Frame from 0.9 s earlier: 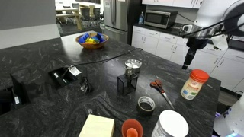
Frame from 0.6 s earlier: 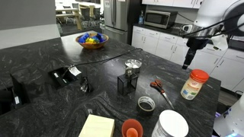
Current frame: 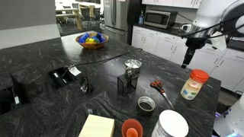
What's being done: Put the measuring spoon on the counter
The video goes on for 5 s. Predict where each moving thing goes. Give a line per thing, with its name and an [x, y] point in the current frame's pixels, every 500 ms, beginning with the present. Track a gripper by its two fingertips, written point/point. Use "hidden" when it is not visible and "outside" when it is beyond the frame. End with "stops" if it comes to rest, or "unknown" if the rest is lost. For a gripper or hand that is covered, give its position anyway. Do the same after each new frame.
gripper: [186, 59]/[183, 67] [168, 52]/[166, 61] [157, 50]/[157, 60] [154, 50]/[154, 59] [139, 51]/[140, 61] [129, 57]/[132, 68] [128, 62]/[132, 72] [127, 66]/[131, 76] [128, 70]/[129, 74] [128, 70]/[129, 74] [126, 66]/[128, 69]

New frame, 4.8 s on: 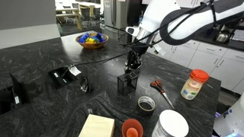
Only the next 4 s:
metal measuring spoon with black handle: [128, 77] [127, 73] [128, 67] [130, 61] [132, 55] [151, 64] [167, 82] [164, 90] [161, 98]
gripper: [127, 68]/[128, 72] [126, 64]/[127, 67] [126, 58]/[127, 61] [127, 54]/[128, 57] [132, 46]/[133, 49] [152, 55]/[152, 57] [165, 74]/[167, 76] [160, 85]/[162, 87] [155, 89]/[158, 91]

